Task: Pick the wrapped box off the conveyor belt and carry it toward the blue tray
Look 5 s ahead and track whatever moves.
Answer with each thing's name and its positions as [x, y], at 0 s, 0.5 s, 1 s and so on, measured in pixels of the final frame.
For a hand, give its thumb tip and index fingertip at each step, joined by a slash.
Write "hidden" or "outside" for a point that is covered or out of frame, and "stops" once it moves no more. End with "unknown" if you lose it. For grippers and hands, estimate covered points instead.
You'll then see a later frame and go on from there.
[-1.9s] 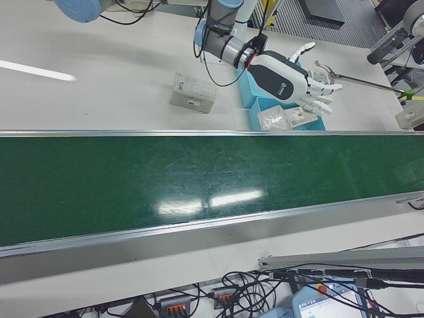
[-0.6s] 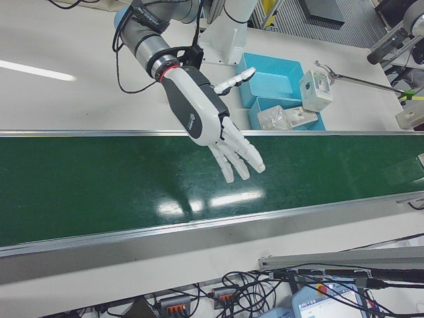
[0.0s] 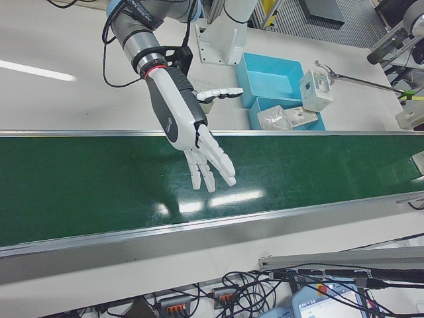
plastic-wrapped white box: [420, 162] [418, 162] [416, 162] [413, 161] [411, 161] [409, 160] [406, 159] [403, 159] [400, 159] [397, 158] [392, 159]
white five-fingered robot hand: [242, 91]/[233, 183] [243, 90]/[235, 182] [245, 91]/[237, 182] [247, 93]/[240, 180] [249, 95]/[243, 178] [250, 92]/[246, 175] [252, 88]/[248, 172] [252, 96]/[249, 178] [253, 104]/[249, 186] [253, 109]/[250, 190] [253, 110]/[251, 187]

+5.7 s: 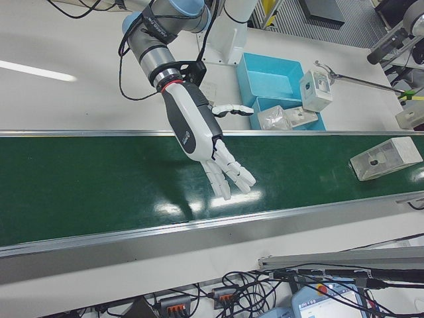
plastic-wrapped white box: [386, 159] [380, 159] [373, 159] [367, 160] [359, 160] [352, 160] [345, 161] [337, 161] [330, 161] [322, 162] [314, 162]
white five-fingered robot hand: [252, 111]/[254, 183] [252, 111]/[253, 183] [252, 110]/[253, 183] [252, 109]/[253, 184] [252, 110]/[252, 185] [252, 110]/[251, 187] [252, 113]/[251, 189] [254, 116]/[252, 192] [255, 119]/[254, 194] [254, 123]/[252, 197] [251, 127]/[248, 199]

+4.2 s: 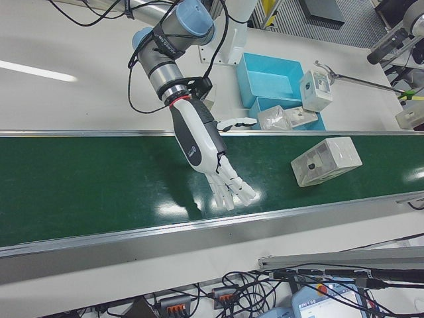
plastic-wrapped white box: [326, 162] [318, 162] [310, 162] [301, 163] [292, 163] [282, 164] [275, 162] [268, 159] [261, 156] [279, 138] [308, 113]
white five-fingered robot hand: [256, 121]/[254, 195] [253, 125]/[250, 198] [252, 127]/[247, 200] [253, 127]/[248, 200] [256, 129]/[252, 201] [259, 131]/[257, 203] [261, 131]/[259, 197] [262, 130]/[262, 187] [262, 129]/[264, 178] [281, 112]/[285, 159] [308, 88]/[315, 136]

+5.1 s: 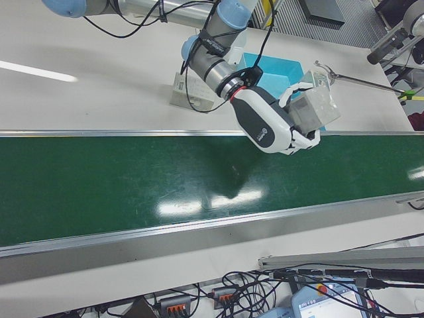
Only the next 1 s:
plastic-wrapped white box: [311, 111] [319, 85] [326, 59]
white five-fingered robot hand: [311, 85]/[318, 133] [317, 62]/[327, 107] [323, 38]/[336, 80]

